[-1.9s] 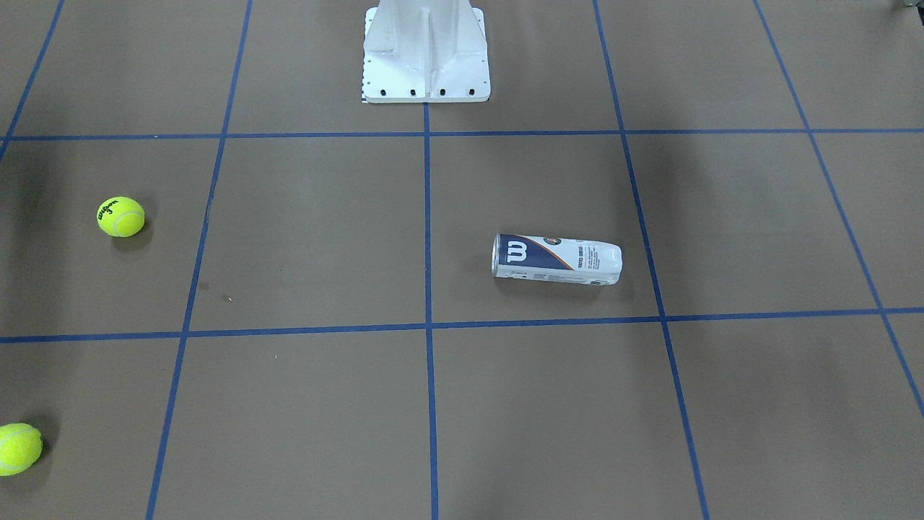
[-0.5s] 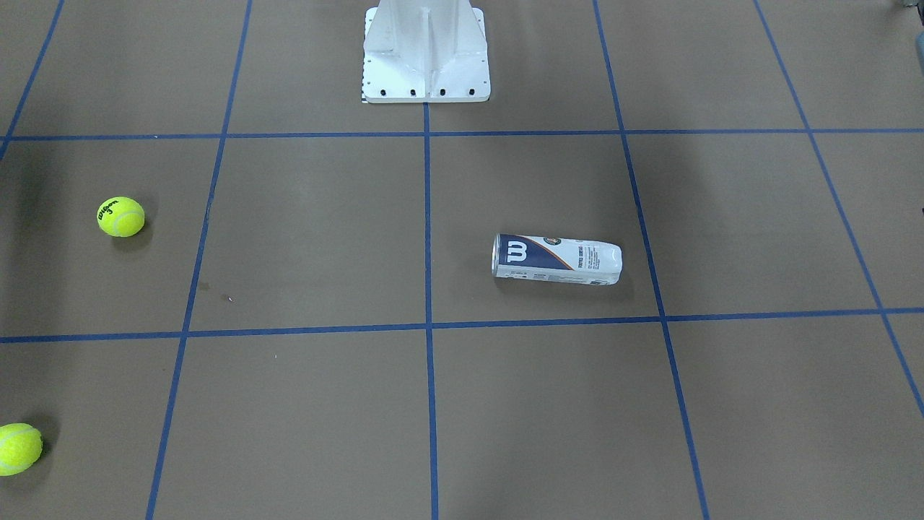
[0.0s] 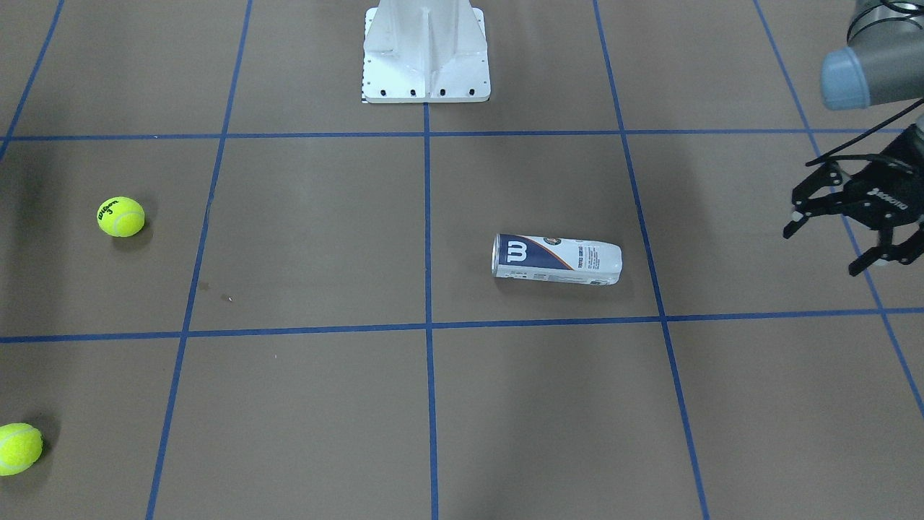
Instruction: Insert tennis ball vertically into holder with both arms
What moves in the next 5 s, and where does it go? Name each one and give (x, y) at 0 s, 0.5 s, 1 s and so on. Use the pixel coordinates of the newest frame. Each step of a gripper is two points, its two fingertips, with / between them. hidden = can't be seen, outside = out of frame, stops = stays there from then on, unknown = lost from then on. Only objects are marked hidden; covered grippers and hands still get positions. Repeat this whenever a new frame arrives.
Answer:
robot's left gripper: (851, 270)/(789, 236) (670, 266)/(626, 220) (548, 254)/(523, 204) (513, 261)/(498, 215) (502, 258)/(492, 216) (491, 255)/(490, 214) (491, 256)/(493, 218) (494, 261)/(496, 223) (495, 267)/(498, 229) (496, 273)/(499, 236) (494, 275)/(496, 242)

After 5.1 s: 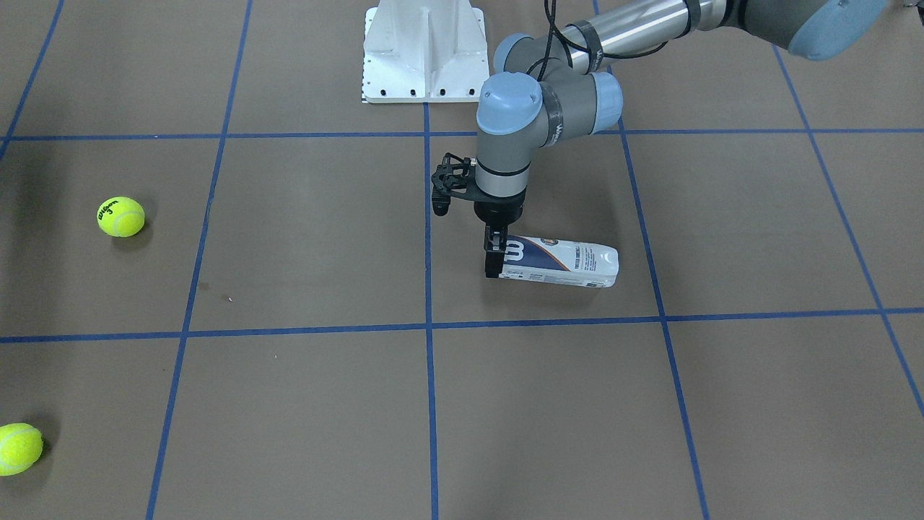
tennis ball can: (554, 261) (502, 255) (452, 249) (430, 242) (408, 234) (388, 227) (399, 228) (410, 229) (415, 231) stops
robot's left gripper: (492, 275)/(494, 243) (462, 281)/(462, 249) (407, 259)/(391, 224) (379, 239)/(349, 203) (379, 217)/(344, 179) (404, 223)/(366, 186) (430, 231)/(394, 196) (426, 228)/(392, 193) (427, 230)/(393, 196) stops
robot's right gripper: outside outside outside outside outside outside outside stops

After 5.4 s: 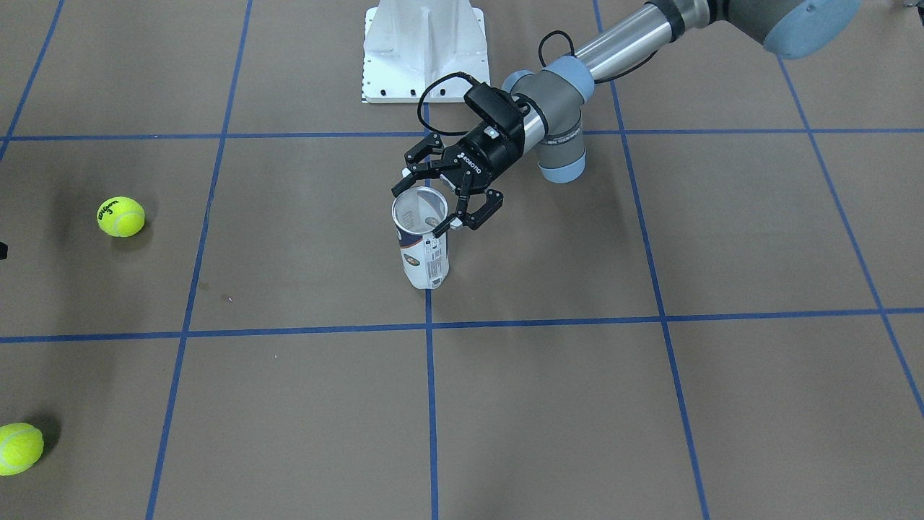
yellow tennis ball: (121, 217) (121, 217) (121, 217) (121, 217) (121, 217) (123, 216) (124, 216) (125, 215) (154, 236) (222, 226) (305, 208)
robot's right gripper: (5, 255)/outside (13, 254)/outside (42, 245)/outside (119, 239)/(64, 251) (136, 220)/(83, 232) (144, 218)/(92, 230) (143, 218)/(103, 227) (145, 218)/(109, 227) (178, 240)/(138, 249) (249, 235)/(205, 240) (334, 216)/(289, 218)

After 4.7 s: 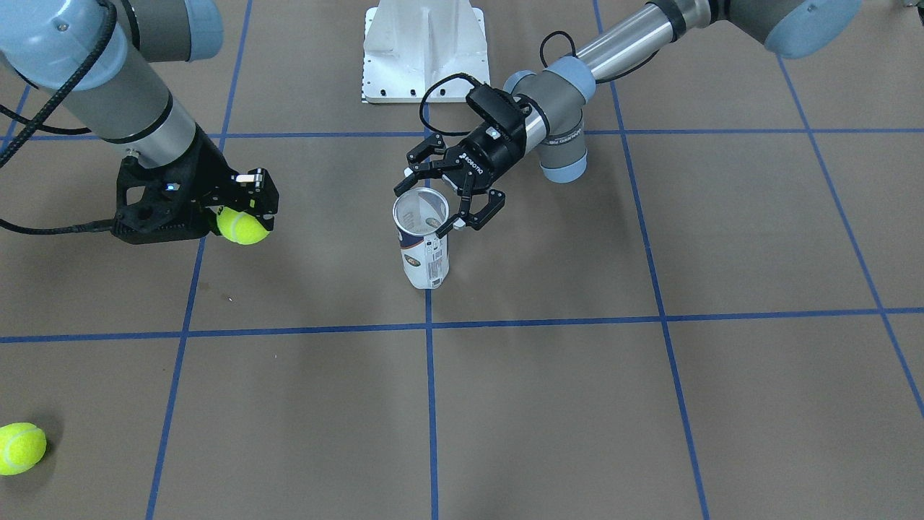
yellow tennis ball: (244, 222) (336, 201) (392, 196) (411, 200) (417, 205) (421, 229) (424, 266) stops
robot's right gripper: (272, 229)/(227, 233) (366, 211)/(321, 212) (419, 204)/(374, 204) (437, 214)/(392, 214) (440, 216)/(396, 216) (448, 214)/(388, 214) (431, 223)/(369, 222) (282, 295)/(217, 297) (132, 401)/(57, 404) (59, 469)/outside (59, 468)/outside

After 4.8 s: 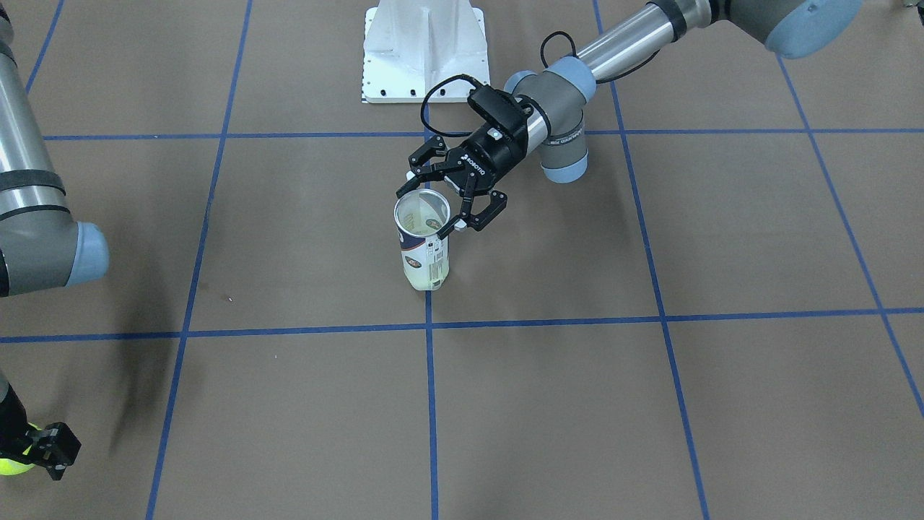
yellow tennis ball: (14, 448) (16, 448) (17, 448) (30, 449) (53, 450) (150, 393) (279, 305) (380, 232) (393, 219) (406, 206) (417, 207)
robot's right gripper: (56, 474)/outside (55, 460)/outside (52, 452)/outside (44, 450)/outside (58, 459)/(2, 461) (169, 412)/(122, 407) (322, 301)/(280, 294) (405, 240)/(364, 235) (428, 216)/(387, 213) (437, 207)/(396, 204) (436, 209)/(395, 206)

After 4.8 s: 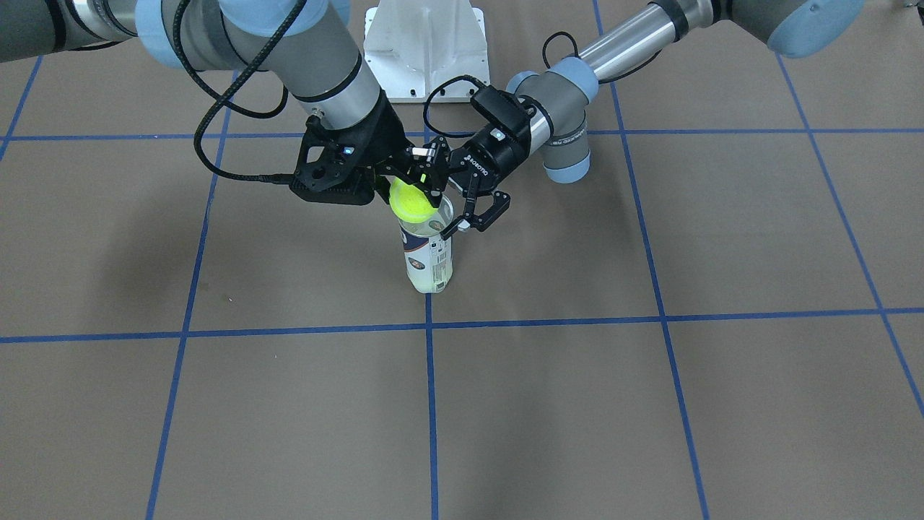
yellow tennis ball: (414, 198) (421, 221) (427, 243) stops
robot's left gripper: (440, 236)/(403, 200) (440, 236)/(404, 201) (440, 236)/(404, 201) (442, 236)/(403, 199) (459, 232)/(415, 193) (534, 195)/(486, 156) (659, 240)/(599, 211) (781, 311)/(714, 302) (889, 331)/(821, 331) (910, 269)/(857, 276) (910, 214)/(864, 225)
robot's right gripper: (436, 208)/(395, 205) (441, 208)/(389, 204) (443, 207)/(386, 203) (424, 218)/(367, 212) (375, 241)/(318, 233) (277, 269)/(218, 266) (178, 291)/(113, 292) (121, 305)/(51, 306) (77, 310)/(4, 311) (11, 310)/outside outside

